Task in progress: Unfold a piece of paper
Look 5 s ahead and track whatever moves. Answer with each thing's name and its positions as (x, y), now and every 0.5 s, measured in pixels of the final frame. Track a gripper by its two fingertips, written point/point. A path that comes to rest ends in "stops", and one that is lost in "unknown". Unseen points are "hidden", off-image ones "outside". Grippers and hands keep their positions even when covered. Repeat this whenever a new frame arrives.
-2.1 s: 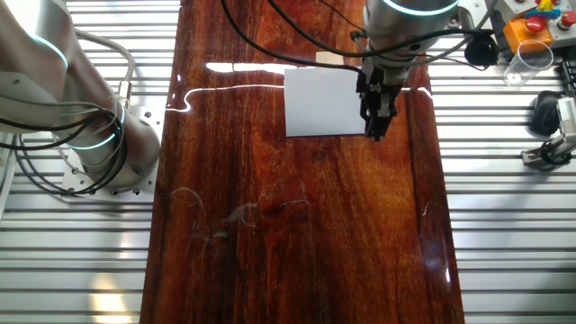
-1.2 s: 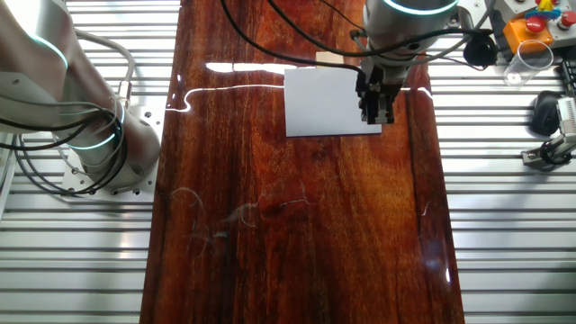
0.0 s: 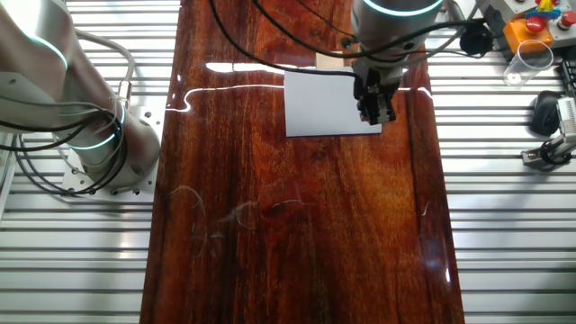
gripper: (366, 117)/(366, 117) (365, 118)/(365, 118) (367, 118)/(367, 118) (365, 117)/(365, 117) (366, 117)/(366, 117) (365, 117)/(365, 117) (369, 109)/(369, 109) (370, 91)/(370, 91) (367, 84)/(367, 84) (368, 79)/(368, 80) (368, 63)/(373, 77)

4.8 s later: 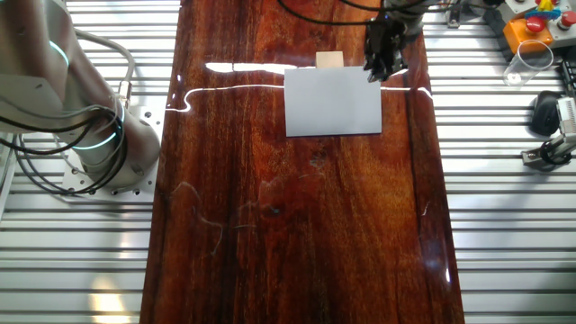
gripper: (369, 72)/(371, 77) (368, 62)/(372, 77) (367, 62)/(370, 77) (361, 62)/(363, 77) (362, 65)/(366, 79) (365, 66)/(369, 80) (366, 70)/(369, 80) (364, 80)/(364, 80) (358, 91)/(358, 91) (355, 98)/(355, 98) (353, 96)/(357, 102)

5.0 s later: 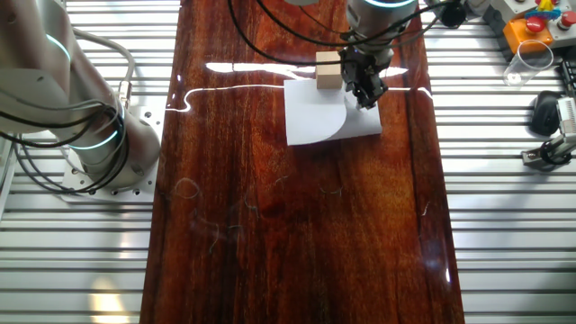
white sheet of paper: (332, 110) (332, 110) (332, 111) (332, 113) (335, 114) (334, 110) (334, 108) (335, 112) (335, 111) (336, 120) (337, 131)
gripper: (352, 93)/(359, 104) (351, 91)/(360, 106) (351, 91)/(359, 106) (351, 91)/(358, 106) (348, 111)/(352, 118) (348, 114)/(352, 121) (347, 114)/(352, 121) (344, 123)/(349, 130) (344, 123)/(349, 131) (344, 123)/(349, 131) (342, 141)/(347, 148)

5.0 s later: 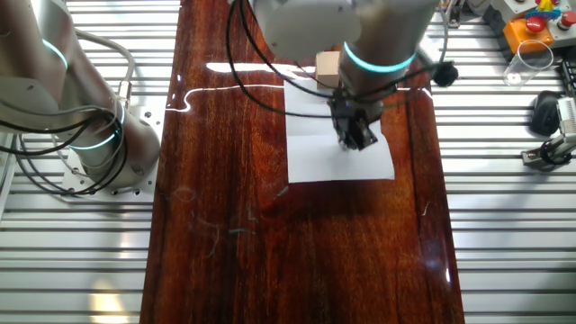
gripper: (342, 141)/(347, 148) (342, 152)/(342, 152) (340, 148)/(344, 155) (341, 156)/(342, 156) (341, 158)/(341, 158) (341, 159)/(341, 159) (339, 160)/(339, 160) (339, 156)/(339, 156) stops

